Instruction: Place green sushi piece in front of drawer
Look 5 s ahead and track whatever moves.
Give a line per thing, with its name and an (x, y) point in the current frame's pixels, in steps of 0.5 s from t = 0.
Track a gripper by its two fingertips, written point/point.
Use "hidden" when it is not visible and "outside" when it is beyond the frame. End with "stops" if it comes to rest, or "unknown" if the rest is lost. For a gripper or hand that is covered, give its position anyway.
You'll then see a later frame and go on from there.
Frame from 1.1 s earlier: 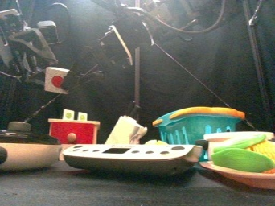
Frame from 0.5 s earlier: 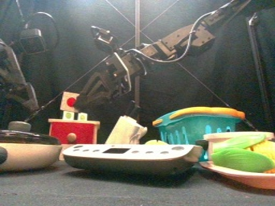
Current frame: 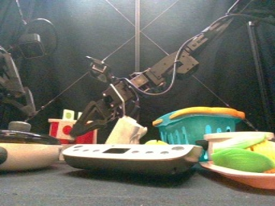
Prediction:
wooden sushi block with red dot: (67, 130) (69, 142) (68, 145) (70, 152) hidden hidden hidden hidden hidden hidden hidden
robot's left gripper: (34, 105)/(20, 86) (36, 105)/(23, 87) (38, 106)/(27, 88) (38, 106)/(27, 89) (36, 108)/(25, 91) (36, 108)/(26, 91) (37, 108)/(26, 91) (38, 118)/(33, 106) (44, 127)/(45, 121) (48, 136)/(50, 131) (51, 140)/(54, 136)
robot's right gripper: (80, 122)/(83, 126) (80, 135)/(84, 137) (79, 138)/(83, 140) (76, 140)/(83, 143) (81, 146)/(88, 147) (86, 136)/(93, 139) (63, 110)/(72, 117) (80, 126)/(89, 129) (92, 117)/(100, 122) (106, 124)/(113, 128) (106, 122)/(113, 127)

